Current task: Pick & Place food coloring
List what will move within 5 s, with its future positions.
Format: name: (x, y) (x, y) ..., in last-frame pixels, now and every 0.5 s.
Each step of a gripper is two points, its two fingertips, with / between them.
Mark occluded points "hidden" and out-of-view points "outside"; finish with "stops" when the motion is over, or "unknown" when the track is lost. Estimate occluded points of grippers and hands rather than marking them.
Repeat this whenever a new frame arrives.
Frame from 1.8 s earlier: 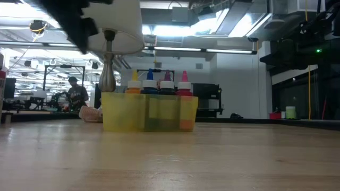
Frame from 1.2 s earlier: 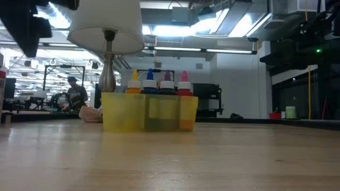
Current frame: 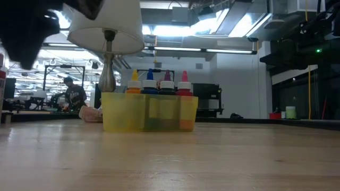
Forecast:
orange-capped food coloring bottle: (0, 88) (0, 88) (0, 88) (0, 88) (0, 88) (14, 79) (37, 63) (80, 52) (94, 58) (104, 65) (111, 73)
robot's left gripper: (27, 70)/(15, 63) (7, 70)/outside outside outside outside outside (30, 54)/(22, 49) (81, 44)/(77, 41) (97, 51)/(94, 48) (112, 51)/(108, 48) (116, 59)/(113, 57)

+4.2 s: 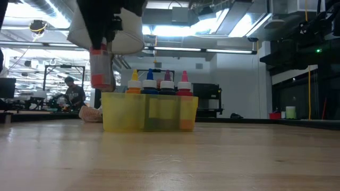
orange-capped food coloring bottle: (100, 60) (107, 68) (114, 76) (118, 89) (118, 95) (117, 98) (115, 100) stops
robot's left gripper: (101, 53)/(97, 50) (113, 57)/(109, 55) (117, 65)/(114, 63) (119, 78)/(116, 78) (115, 91)/(111, 91) (118, 91)/(113, 91) (121, 78)/(115, 75) (128, 63)/(122, 56) (105, 58)/(95, 48) (87, 64)/(74, 55) (87, 56)/(79, 42)

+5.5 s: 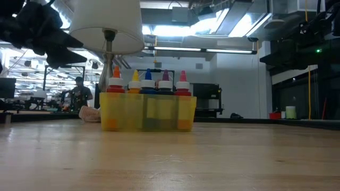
robot's left gripper: (87, 59)/(83, 46) (87, 63)/(82, 53) (94, 50)/(90, 41) (95, 52)/(93, 47) (97, 65)/(95, 61) (95, 50)/(93, 43) stops

